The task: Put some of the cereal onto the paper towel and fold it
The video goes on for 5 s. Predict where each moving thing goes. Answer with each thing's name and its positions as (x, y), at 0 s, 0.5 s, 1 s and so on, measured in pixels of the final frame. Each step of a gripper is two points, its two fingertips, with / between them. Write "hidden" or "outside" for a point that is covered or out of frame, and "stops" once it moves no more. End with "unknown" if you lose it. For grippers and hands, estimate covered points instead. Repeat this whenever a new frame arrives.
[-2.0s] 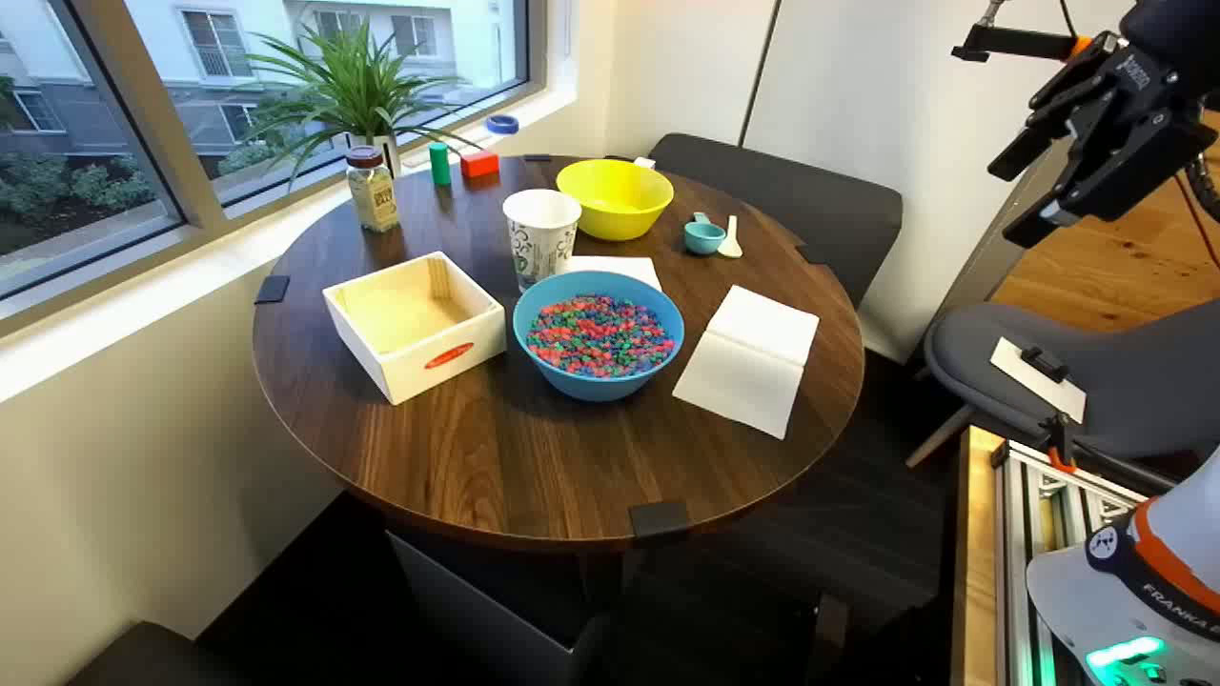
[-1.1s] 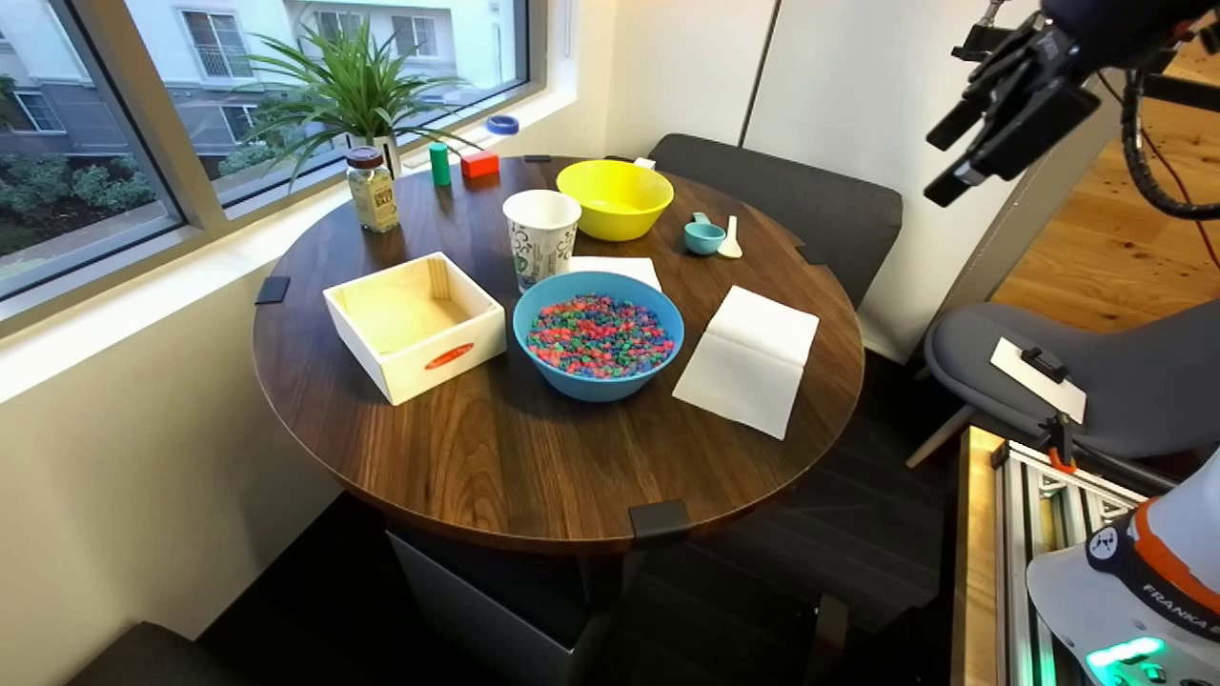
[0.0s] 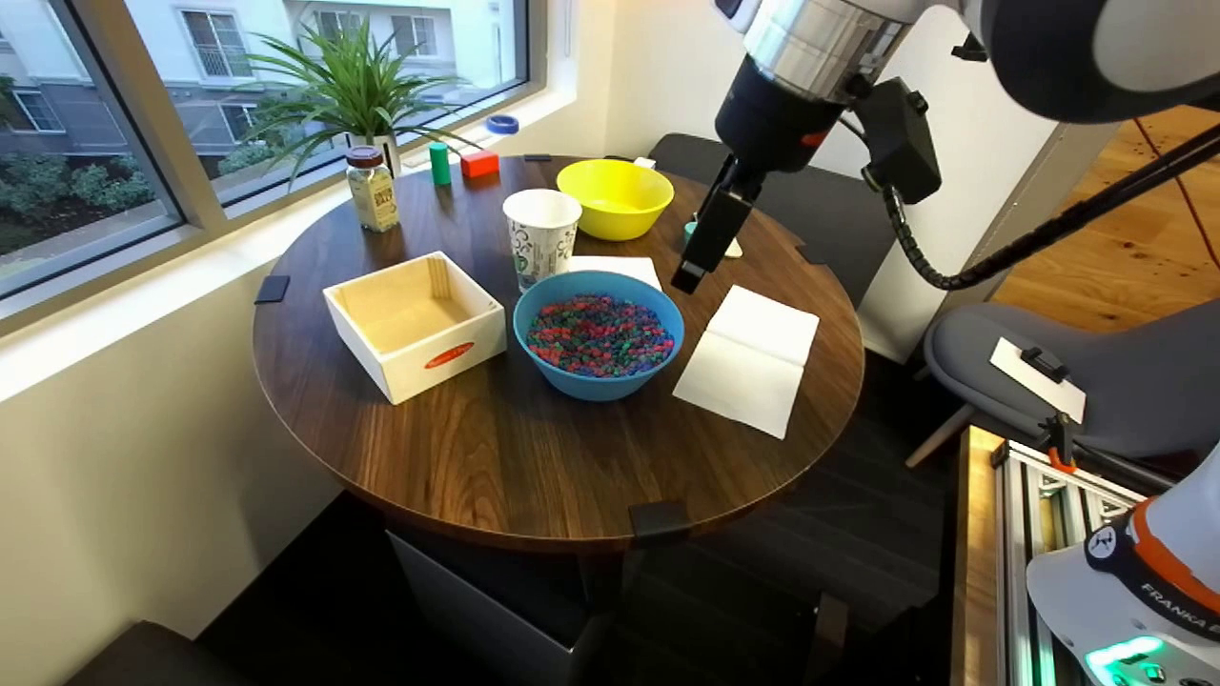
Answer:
gripper: (706, 233)/(684, 285) (700, 232)/(676, 283) (696, 239)/(670, 287) (682, 257)/(653, 303) (647, 279)/(619, 326) (612, 304)/(584, 354) (594, 314)/(574, 350) (582, 335)/(578, 342) (586, 330)/(576, 350) (588, 328)/(575, 355) (583, 339)/(580, 346)

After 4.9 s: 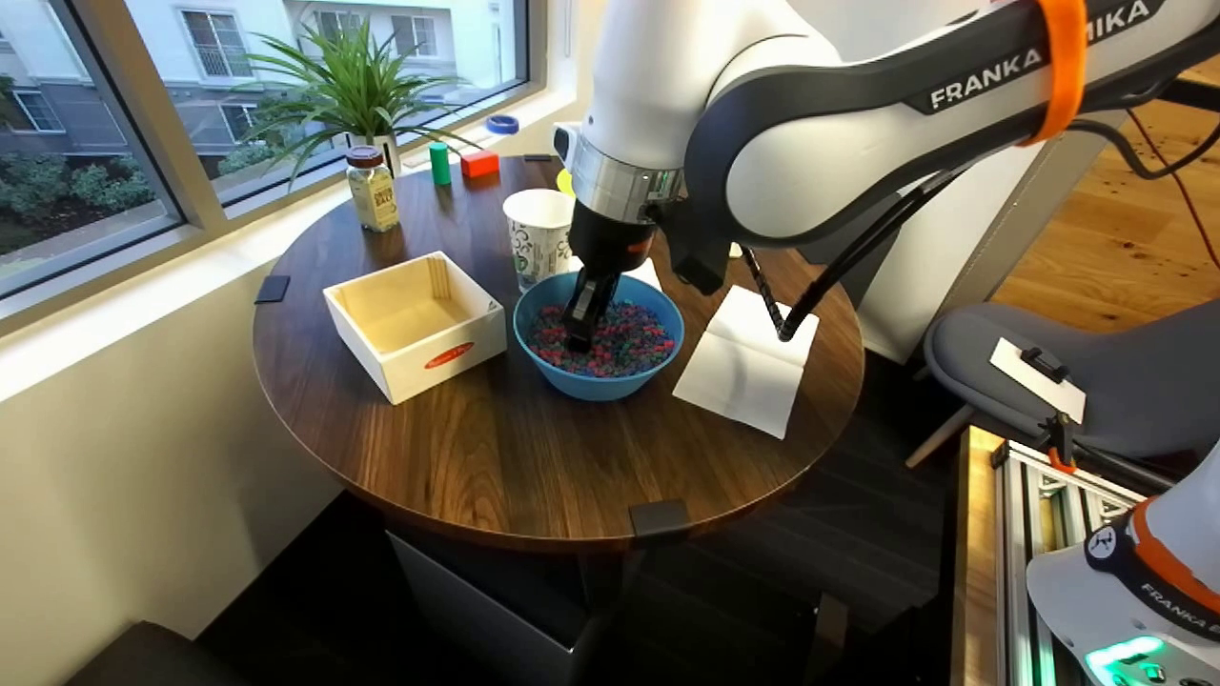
pinch of colorful cereal: (578, 347) (585, 332) (593, 317) (604, 303) (665, 309) (724, 308) (761, 302) (772, 300) (775, 305) (774, 312) (769, 318)
gripper: (583, 339)/(580, 346) (575, 328)/(571, 335) (579, 317)/(575, 323) (610, 297)/(606, 303) (664, 301)/(660, 308) (737, 303)/(734, 309) (759, 298)/(756, 304) (771, 293)/(768, 299) (782, 305)/(779, 310) (773, 307)/(769, 311) (766, 315)/(762, 320)

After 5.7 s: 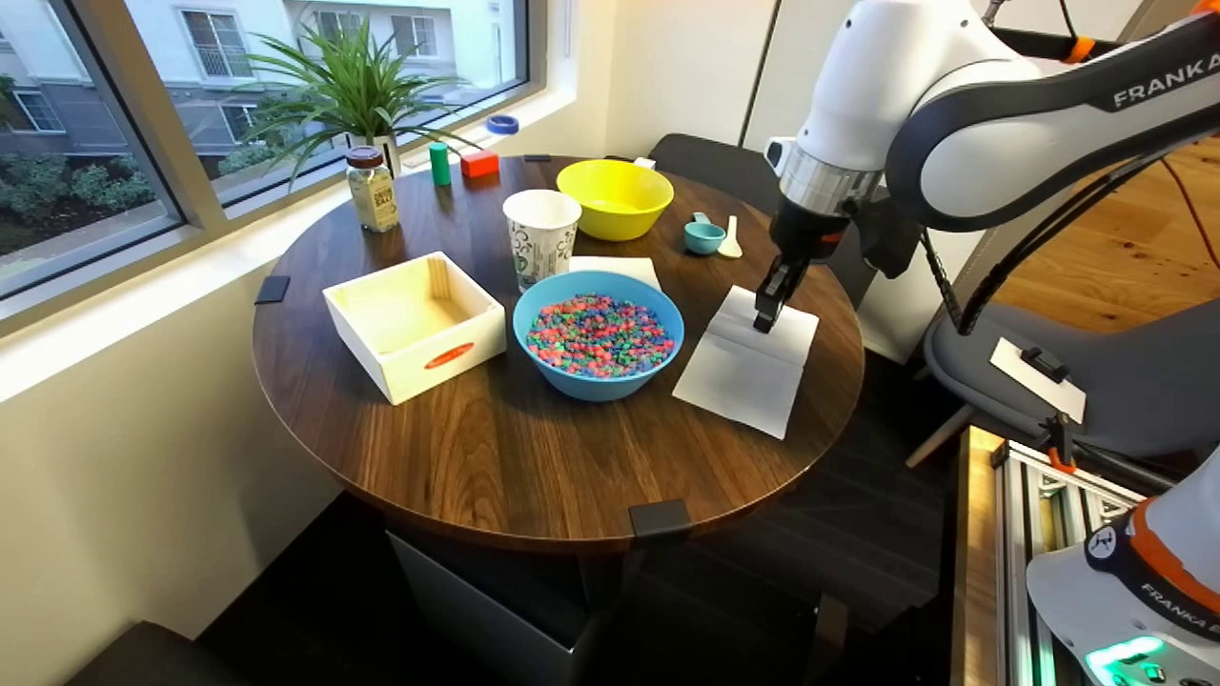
gripper: (765, 323)/(762, 328) (773, 308)/(756, 333) (782, 277)/(759, 314) (791, 279)/(766, 322) (783, 320)/(761, 374) (782, 322)/(760, 376) (775, 345)/(759, 405) (763, 375)/(755, 444) (769, 385)/(762, 440) (771, 389)/(767, 428) (769, 393)/(767, 410)

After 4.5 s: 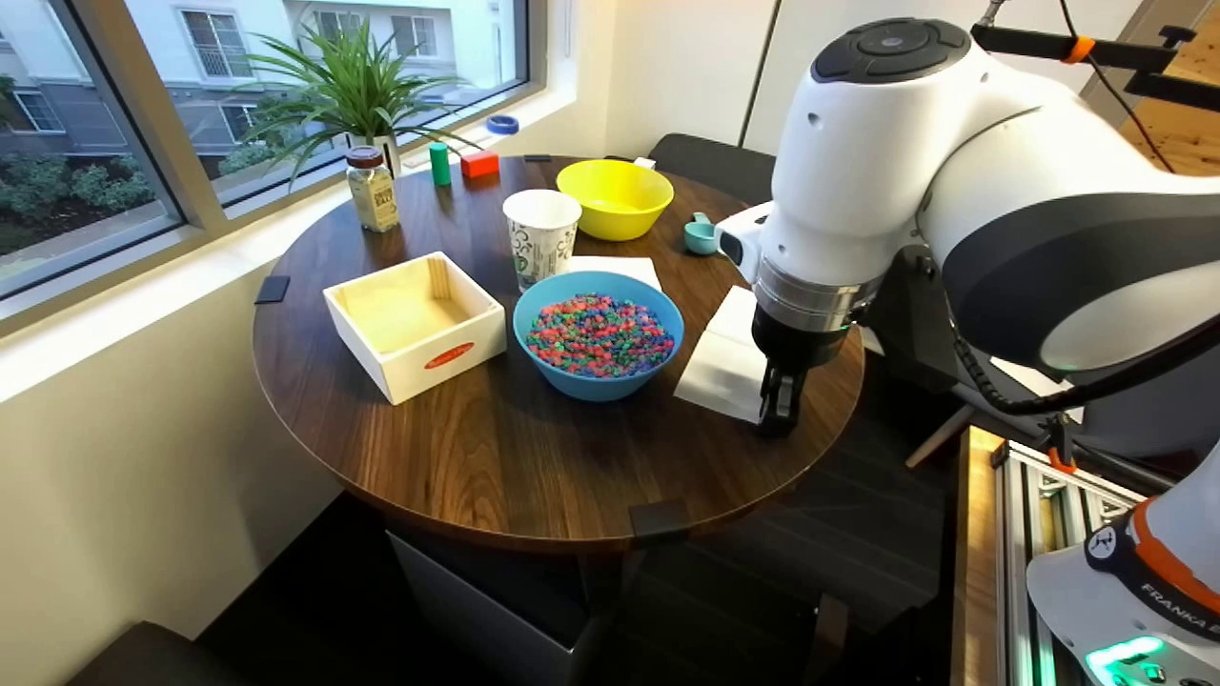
gripper: (771, 388)/(766, 429) (769, 393)/(767, 411) (767, 394)/(767, 395) (764, 380)/(762, 404) (760, 362)/(756, 427) (759, 368)/(755, 431) (752, 382)/(751, 404) (749, 391)/(749, 392) (742, 370)/(741, 408) (728, 358)/(729, 433) (729, 360)/(729, 433)

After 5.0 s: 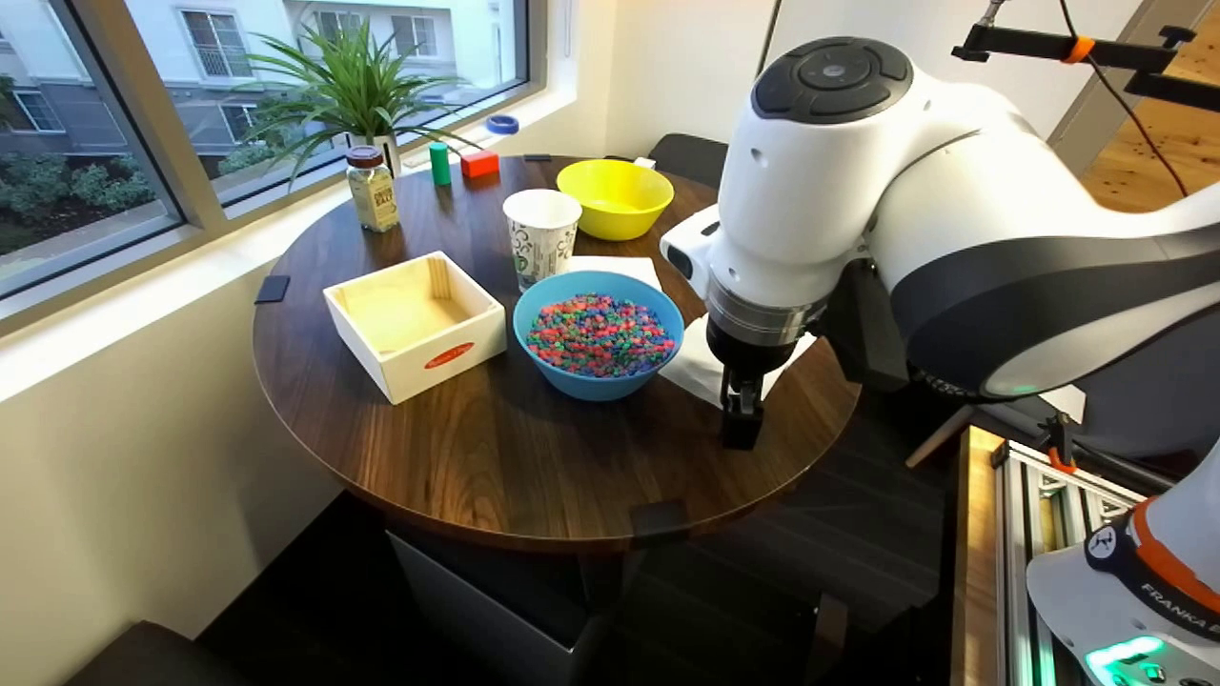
white paper towel: (743, 353) (743, 353) (745, 347) (749, 340) (754, 332) (761, 325) stops
gripper: (729, 360)/(729, 433) (727, 373)/(726, 418) (726, 392)/(726, 398) (727, 385)/(727, 389) (741, 354)/(740, 358) (778, 313)/(778, 317) (789, 289)/(788, 292) (801, 296)/(799, 299) (813, 287)/(809, 293) (828, 259)/(803, 293) (860, 210)/(819, 261)

